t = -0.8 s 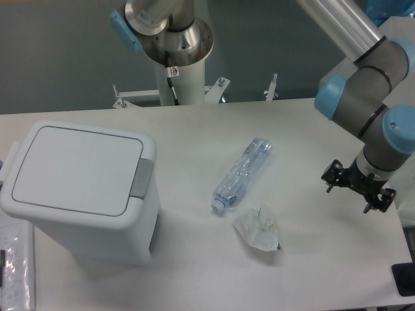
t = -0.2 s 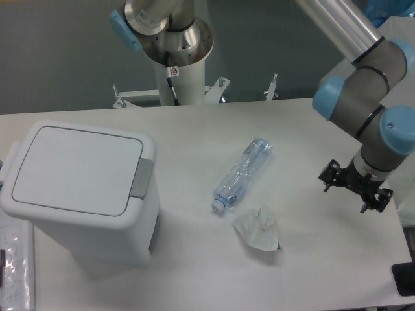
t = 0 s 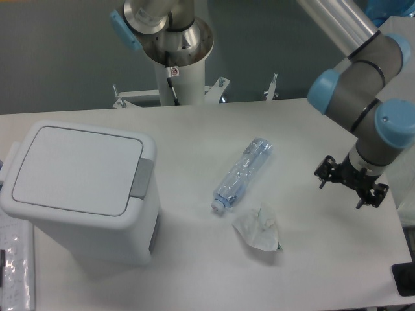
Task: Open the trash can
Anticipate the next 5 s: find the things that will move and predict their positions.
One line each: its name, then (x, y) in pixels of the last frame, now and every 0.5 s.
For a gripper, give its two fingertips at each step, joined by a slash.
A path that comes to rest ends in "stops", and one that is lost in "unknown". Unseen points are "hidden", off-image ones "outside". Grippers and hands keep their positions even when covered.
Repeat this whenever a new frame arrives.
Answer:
white trash can lid: (78, 170) (78, 170) (78, 170) (78, 170) (78, 170) (78, 170) (78, 170) (78, 170) (78, 170) (78, 170) (59, 141)
gripper: (358, 205)/(324, 187) (350, 199)/(314, 183) (324, 206)/(285, 191) (295, 215)/(255, 200) (272, 215)/(230, 201) (248, 212)/(203, 197) (219, 211)/(173, 194) (193, 196)/(147, 179) (189, 195)/(144, 178) (189, 201)/(144, 184) (189, 201)/(144, 184)

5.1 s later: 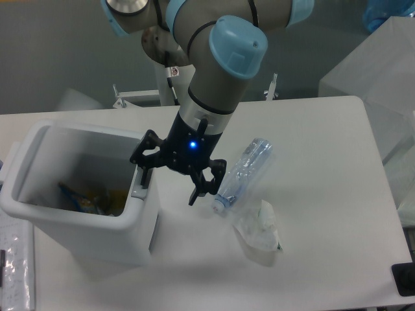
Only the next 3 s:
white trash can lid: (57, 137) (21, 138) stops
gripper: (189, 202)/(144, 184) (189, 201)/(144, 183) (218, 205)/(171, 189) (301, 219)/(256, 209) (334, 218)/(293, 206) (346, 220)/(307, 204) (349, 224)/(312, 206)

